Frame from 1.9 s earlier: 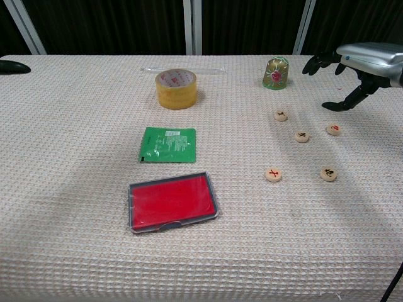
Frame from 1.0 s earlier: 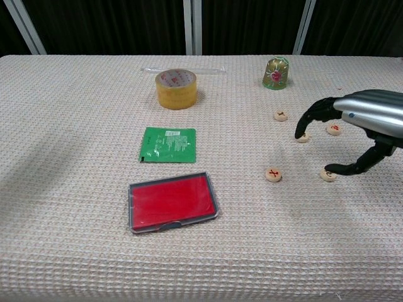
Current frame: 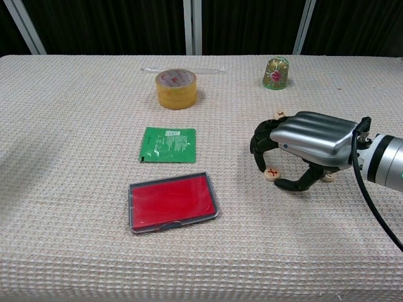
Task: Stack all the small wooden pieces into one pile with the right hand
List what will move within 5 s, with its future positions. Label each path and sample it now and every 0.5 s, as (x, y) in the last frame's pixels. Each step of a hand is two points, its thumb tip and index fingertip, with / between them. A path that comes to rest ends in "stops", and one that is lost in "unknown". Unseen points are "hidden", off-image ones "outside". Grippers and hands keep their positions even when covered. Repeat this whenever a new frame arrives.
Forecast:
round wooden piece with red character: (272, 174) (295, 138) (302, 131) stops
round wooden piece with black character: (329, 174) (329, 174) (329, 174) (329, 174) (329, 174) (329, 174) (329, 174) (329, 174) (329, 174) (326, 173) (328, 146)
right hand: (276, 182)/(263, 170) (297, 147)/(288, 134) (303, 138)/(295, 127) (304, 139)/(296, 129) (306, 140)/(297, 129) (307, 139)/(296, 128) (315, 136)/(301, 123) (334, 147)/(317, 130) (348, 185)/(329, 165) (335, 185)/(317, 167) (331, 156)/(319, 141)

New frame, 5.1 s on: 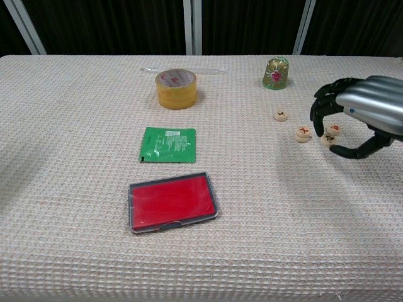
round wooden piece with black character: (329, 140) (319, 121) (306, 126) (304, 127) stops
right hand: (331, 148)/(321, 135) (321, 128)/(312, 117) (308, 132)/(299, 122) (307, 133)/(298, 123) (307, 133)/(297, 124) (310, 134)/(297, 122) (316, 137)/(300, 122) (318, 141)/(302, 123) (331, 133)/(316, 119) (346, 134)/(332, 119) (337, 136)/(329, 124)

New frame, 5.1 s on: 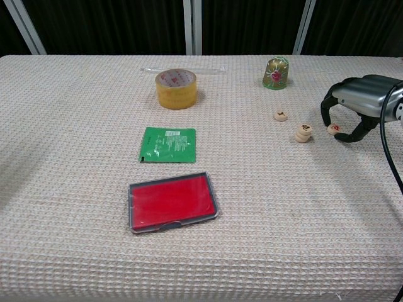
round wooden piece with red character: (334, 130) (327, 118) (307, 124) stops
round wooden piece with black character: (281, 116) (281, 116) (281, 116) (281, 116) (281, 116) (281, 116) (281, 116) (281, 116) (281, 116) (279, 113) (284, 105)
right hand: (336, 136)/(328, 125) (329, 125)/(320, 113) (310, 131)/(300, 120) (311, 132)/(301, 121) (309, 131)/(298, 121) (312, 131)/(299, 121) (307, 109)/(291, 96) (295, 111)/(280, 98) (288, 117)/(275, 105) (282, 118)/(273, 107) (286, 111)/(278, 100)

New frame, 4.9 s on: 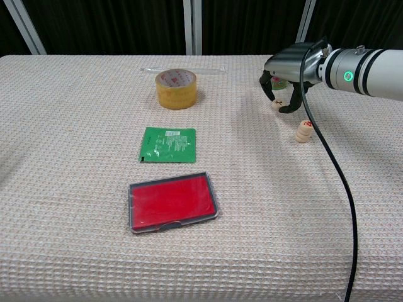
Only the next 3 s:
round wooden piece with black character: (278, 104) (305, 105) (310, 121) stops
right hand: (280, 110)/(273, 99) (308, 113)/(298, 101) (314, 127)/(303, 116) (314, 126)/(303, 116) (314, 126)/(302, 117) (316, 125)/(299, 112) outside

